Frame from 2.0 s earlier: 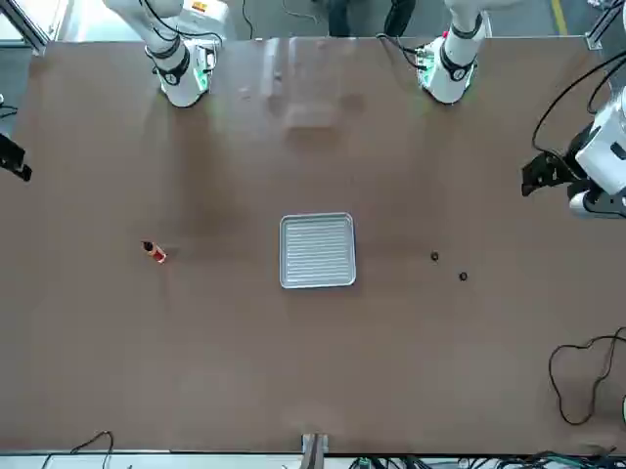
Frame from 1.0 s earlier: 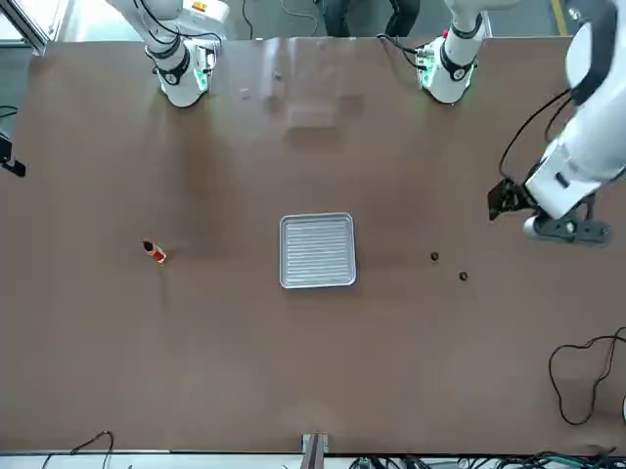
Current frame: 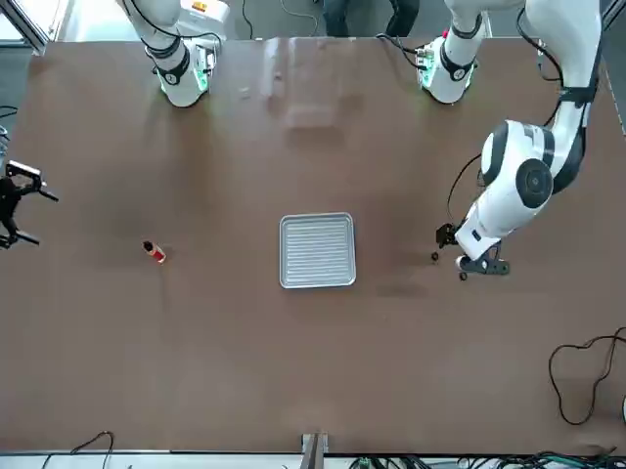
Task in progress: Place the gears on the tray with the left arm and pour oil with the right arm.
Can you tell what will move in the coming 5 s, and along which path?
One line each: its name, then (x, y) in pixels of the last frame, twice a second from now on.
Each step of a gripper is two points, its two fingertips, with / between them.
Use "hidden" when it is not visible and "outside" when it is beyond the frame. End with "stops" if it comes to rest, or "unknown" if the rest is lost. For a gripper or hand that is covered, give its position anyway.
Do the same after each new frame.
red and white oil bottle: (155, 252) (155, 252) (155, 252) (155, 252) (155, 252) (155, 252) (154, 253) (154, 254) (154, 254) (145, 257) (136, 260)
left gripper: (58, 199)/(39, 242) (93, 213)/(83, 255) (126, 225)/(119, 264) (141, 232)/(134, 266) (151, 237)/(144, 267) (160, 242)/(155, 268) (159, 246)/(155, 264) (158, 246)/(154, 261) (158, 246)/(153, 260) (148, 249)/(144, 264) (138, 252)/(136, 267)
right gripper: (437, 234)/(440, 246) (424, 237)/(428, 250) (420, 243)/(425, 256) (420, 245)/(425, 258) (422, 246)/(426, 258) (424, 247)/(427, 259) (424, 248)/(428, 259) (424, 248)/(428, 259) (424, 248)/(428, 259) (401, 245)/(406, 256) (377, 241)/(384, 252)

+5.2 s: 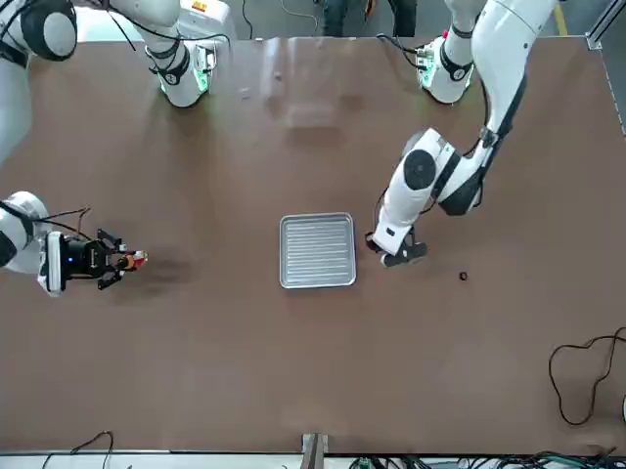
red and white oil bottle: (132, 261) (128, 249) (128, 237) (146, 224) (165, 214) (184, 204) (200, 205) (202, 207) (207, 208) (218, 204) (225, 204)
left gripper: (134, 253)/(133, 269) (129, 242)/(129, 258) (128, 231)/(129, 247) (145, 220)/(147, 233) (164, 210)/(167, 223) (183, 200)/(187, 213) (198, 202)/(202, 215) (201, 203)/(205, 216) (209, 200)/(211, 215) (218, 196)/(221, 212) (226, 195)/(229, 211)
right gripper: (368, 239)/(375, 251) (337, 235)/(343, 245) (310, 231)/(317, 241) (308, 238)/(316, 248) (333, 254)/(339, 264) (358, 270)/(361, 281) (393, 274)/(396, 285) (434, 269)/(437, 281) (451, 265)/(455, 278) stops

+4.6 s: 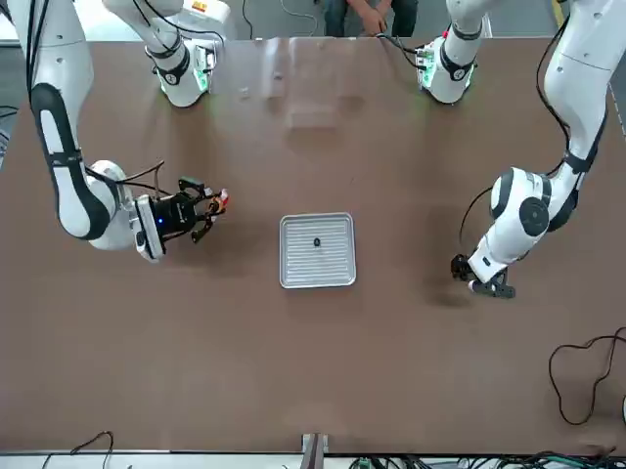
red and white oil bottle: (220, 203) (226, 204) (227, 204) (233, 204) (238, 204) (241, 204) (242, 204) (243, 204) (249, 205) (257, 205) (282, 209)
left gripper: (220, 195)/(223, 211) (227, 194)/(230, 211) (227, 194)/(231, 212) (233, 194)/(237, 212) (239, 194)/(242, 212) (242, 194)/(245, 212) (243, 194)/(246, 212) (244, 194)/(246, 212) (250, 195)/(253, 212) (259, 195)/(261, 213) (284, 203)/(284, 218)
right gripper: (453, 265)/(458, 278) (454, 266)/(458, 278) (458, 269)/(461, 280) (417, 261)/(421, 273) (375, 254)/(381, 265) (332, 241)/(338, 251) (310, 236)/(317, 246) (305, 238)/(312, 248) (318, 254)/(325, 265) (336, 273)/(341, 285) (383, 288)/(388, 302)

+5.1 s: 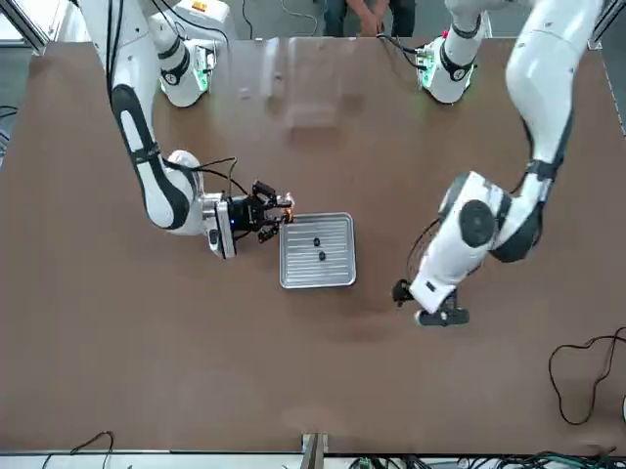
red and white oil bottle: (289, 210) (295, 213) (299, 212) (302, 211) (305, 208) (308, 205) (311, 202) (305, 208) (271, 218) (220, 223) (180, 227)
left gripper: (290, 205)/(290, 219) (298, 210)/(297, 223) (302, 212)/(301, 221) (305, 214)/(305, 220) (308, 213)/(308, 218) (311, 210)/(311, 215) (314, 207)/(314, 213) (308, 212)/(308, 218) (275, 222)/(275, 227) (225, 225)/(225, 233) (184, 222)/(184, 236)
right gripper: (394, 291)/(399, 305) (437, 286)/(439, 300) (465, 273)/(466, 288) (492, 260)/(492, 276) (510, 238)/(510, 255) (522, 209)/(522, 227) (534, 180)/(534, 200) (536, 173)/(535, 194) (532, 176)/(530, 197) (533, 176)/(532, 197) (536, 171)/(534, 193)

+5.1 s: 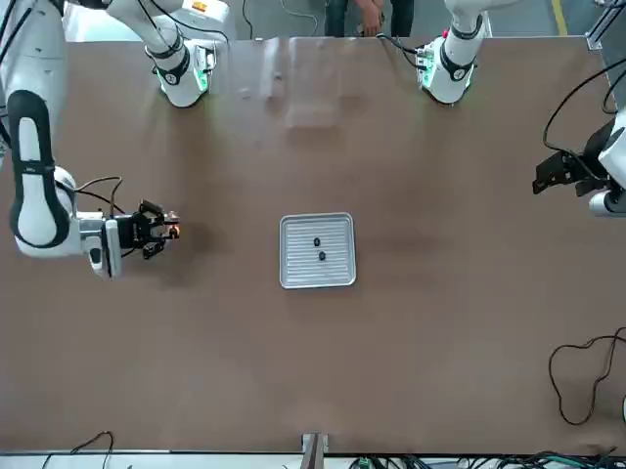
red and white oil bottle: (173, 228) (148, 226) (153, 224) (155, 220) (153, 224) (153, 229) stops
left gripper: (177, 222)/(176, 236) (155, 220)/(153, 234) (158, 214)/(155, 230) (158, 211)/(155, 227) (158, 215)/(154, 231) (156, 221)/(152, 234) (158, 222)/(153, 237) (159, 219)/(154, 244) (150, 218)/(145, 251) (118, 216)/(112, 251) (83, 198)/(76, 239)

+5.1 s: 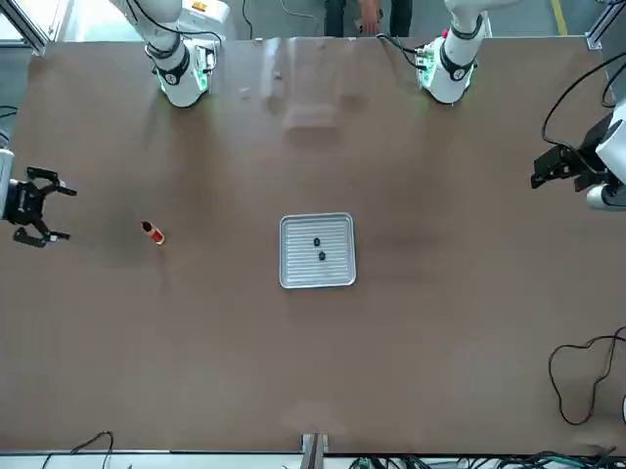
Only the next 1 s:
left gripper: (76, 193)/(69, 236) (36, 172)/(14, 222) (51, 168)/(16, 201)

